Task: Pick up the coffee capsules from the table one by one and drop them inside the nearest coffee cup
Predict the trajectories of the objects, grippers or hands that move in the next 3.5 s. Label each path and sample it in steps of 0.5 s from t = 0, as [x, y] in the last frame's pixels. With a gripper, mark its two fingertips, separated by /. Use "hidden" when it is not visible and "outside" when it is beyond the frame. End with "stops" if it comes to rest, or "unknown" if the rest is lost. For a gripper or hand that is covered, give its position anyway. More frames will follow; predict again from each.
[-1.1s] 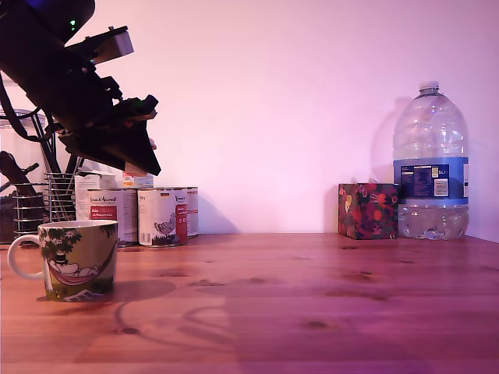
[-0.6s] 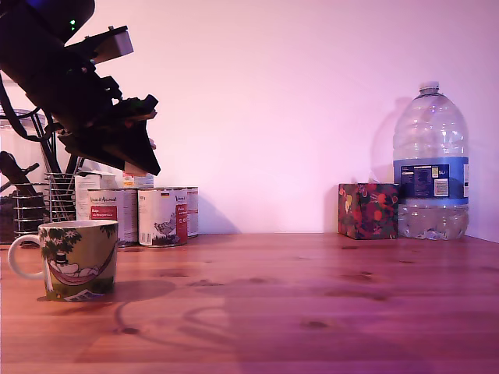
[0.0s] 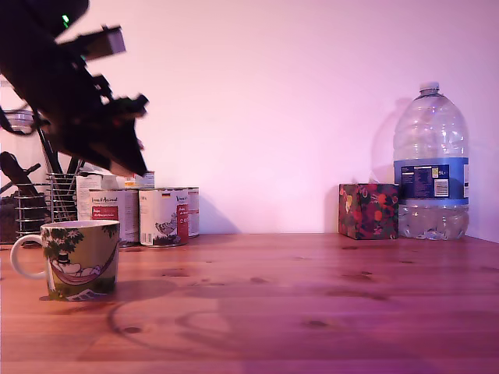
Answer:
pale coffee capsule: [126, 159] [67, 156] [39, 166] [54, 175] [83, 186] [80, 195] hidden hidden
gripper: [122, 169]/[136, 169] [61, 179]/[77, 179] [43, 177]/[60, 177] [69, 193]/[85, 193] [81, 207]/[96, 207] [77, 217]/[93, 216] [56, 215]/[96, 216] [74, 179]/[80, 179]

